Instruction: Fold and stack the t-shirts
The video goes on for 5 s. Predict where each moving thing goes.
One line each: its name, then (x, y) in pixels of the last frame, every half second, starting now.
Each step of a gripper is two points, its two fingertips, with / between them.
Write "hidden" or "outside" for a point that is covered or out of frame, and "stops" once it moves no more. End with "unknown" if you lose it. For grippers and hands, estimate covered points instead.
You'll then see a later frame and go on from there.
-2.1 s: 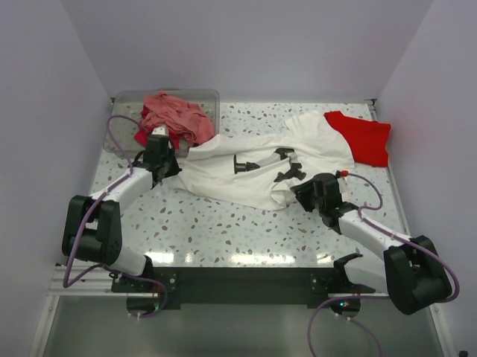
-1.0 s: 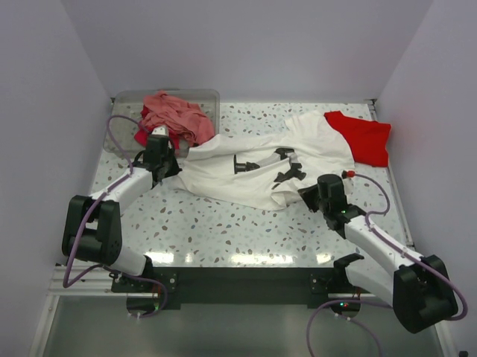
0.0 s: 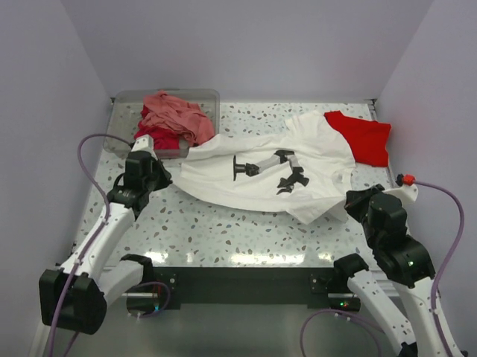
white t-shirt with robot arm print: (274, 170) (274, 174) stops
robot's left gripper: (169, 175)/(169, 175) (165, 185)/(165, 185) (173, 194)/(173, 194) (178, 181)/(178, 181) (181, 174)/(181, 174) (182, 172)/(182, 172) stops
robot's right gripper: (349, 191)/(349, 191) (363, 204)/(363, 204) (356, 204)/(356, 204) (339, 187)/(339, 187) (342, 174)/(342, 174) (343, 165)/(343, 165) (309, 196)/(324, 201) (305, 211)/(314, 214) (302, 216)/(311, 219) (302, 219)/(313, 222) (304, 220)/(309, 222)

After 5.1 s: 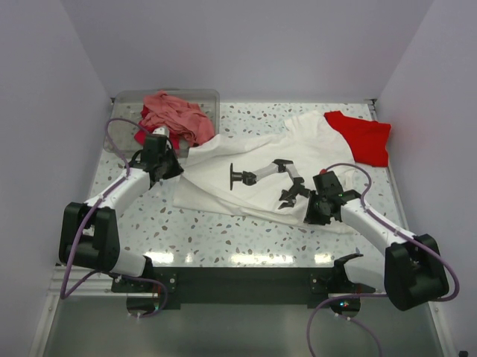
white t-shirt with robot arm print: (274, 177) (274, 177) (274, 176) (274, 174) (274, 174) (274, 174) (273, 175) (268, 179) (264, 181) stops
robot's left gripper: (182, 170)/(182, 170) (182, 169)/(182, 169) (181, 168)/(181, 168) (179, 169)/(179, 169) (167, 180)/(188, 174) (173, 187)/(188, 182) (180, 187)/(180, 187) (171, 195)/(171, 195) (165, 200)/(166, 200) (157, 202)/(169, 197) (175, 193)/(199, 189)
robot's right gripper: (305, 220)/(308, 221) (308, 218)/(308, 218) (306, 181)/(306, 181) (306, 169)/(306, 169) (324, 172)/(345, 183) (325, 190)/(341, 200) (330, 202)/(332, 203) (335, 205)/(335, 205) (339, 200)/(339, 200) (335, 192)/(351, 201) (333, 195)/(354, 207)

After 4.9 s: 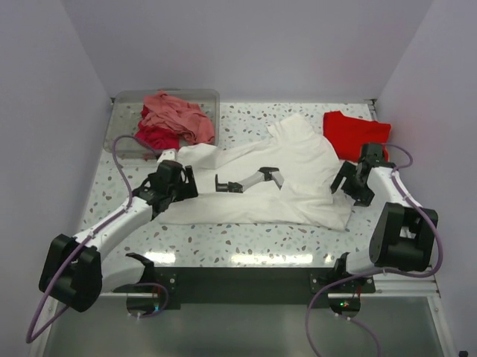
robot's left gripper: (170, 193)/(194, 189) (203, 199)/(226, 201) (212, 198)/(234, 200) (212, 199)/(234, 201) (211, 201)/(233, 203) (210, 203)/(232, 204) (208, 203)/(231, 205) (238, 191)/(261, 197) (279, 213)/(300, 226) (276, 218)/(297, 231) (275, 220)/(296, 233)
robot's right gripper: (334, 192)/(354, 203) (335, 204)/(345, 210) (331, 211)/(342, 217) (334, 217)/(338, 219) (338, 217)/(338, 217) (345, 217)/(345, 217) (343, 211)/(356, 217) (335, 190)/(346, 196) (326, 190)/(334, 195) (327, 193)/(327, 193) (328, 182)/(329, 183)

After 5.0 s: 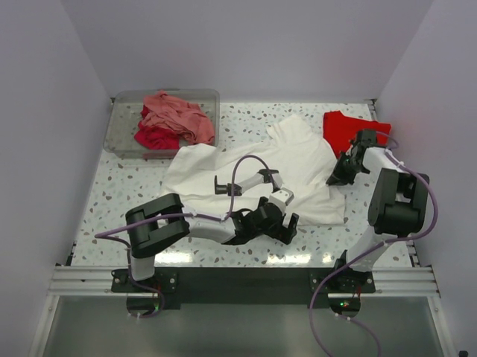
robot's left gripper: (275, 221)/(296, 233) (275, 221)/(296, 234) (275, 222)/(296, 234) (275, 222)/(296, 235) (275, 223)/(296, 236) (275, 224)/(296, 236) (275, 224)/(295, 236) (273, 225)/(294, 238) (255, 193)/(278, 200) (215, 200)/(239, 203) (212, 200)/(235, 203)
robot's right gripper: (328, 182)/(329, 183) (324, 186)/(330, 190) (326, 181)/(333, 186) (325, 189)/(332, 193) (326, 193)/(327, 193) (327, 188)/(327, 188) (329, 187)/(329, 187) (334, 189)/(346, 194) (308, 175)/(318, 177) (283, 190)/(291, 191) (277, 194)/(284, 195)

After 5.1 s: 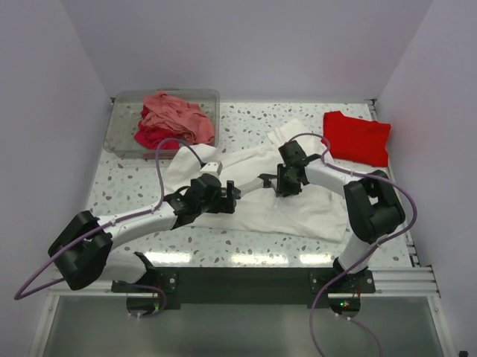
white t-shirt with robot arm print: (260, 187) (260, 187) (260, 187) (260, 186) (260, 186) (260, 187) (259, 191) (260, 194) (260, 196) (259, 197) (256, 205)
robot's left gripper: (211, 200)/(235, 203) (208, 203)/(232, 205) (204, 211)/(227, 214) (204, 211)/(227, 213) (200, 205)/(224, 205) (194, 202)/(217, 201) (192, 212)/(214, 209) (191, 207)/(215, 204) (199, 201)/(223, 199) (195, 208)/(218, 206) (193, 217)/(216, 214)
robot's right gripper: (278, 194)/(284, 195) (282, 194)/(282, 194) (283, 190)/(283, 190) (277, 186)/(277, 186) (268, 185)/(289, 186) (283, 216)/(307, 220) (294, 217)/(317, 227) (295, 194)/(319, 203) (280, 195)/(303, 200) (279, 199)/(302, 205) (273, 210)/(295, 216)

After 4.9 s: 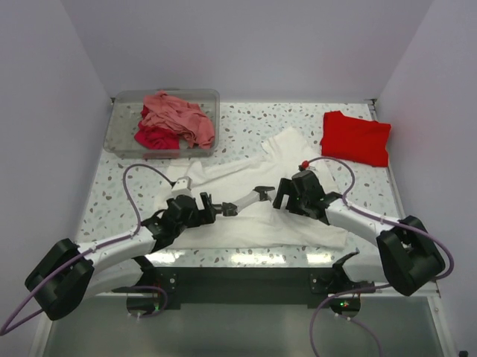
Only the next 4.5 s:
white t-shirt with robot arm print: (256, 202) (256, 215) (257, 217) (258, 216) (261, 216) (261, 216) (261, 216) (261, 216) (261, 217) (261, 221)
robot's left gripper: (193, 215)/(215, 212) (196, 223)/(219, 221) (188, 195)/(213, 191) (165, 183)/(187, 174) (153, 181)/(174, 170) (163, 176)/(184, 167) (172, 175)/(195, 168) (188, 183)/(211, 180) (186, 191)/(208, 186) (181, 200)/(203, 195)
robot's right gripper: (274, 207)/(296, 213) (276, 224)/(299, 230) (277, 222)/(302, 227) (286, 211)/(308, 221) (292, 211)/(314, 221) (292, 213)/(315, 221) (271, 209)/(295, 211) (270, 208)/(295, 207) (271, 214)/(296, 215) (272, 221)/(296, 222)

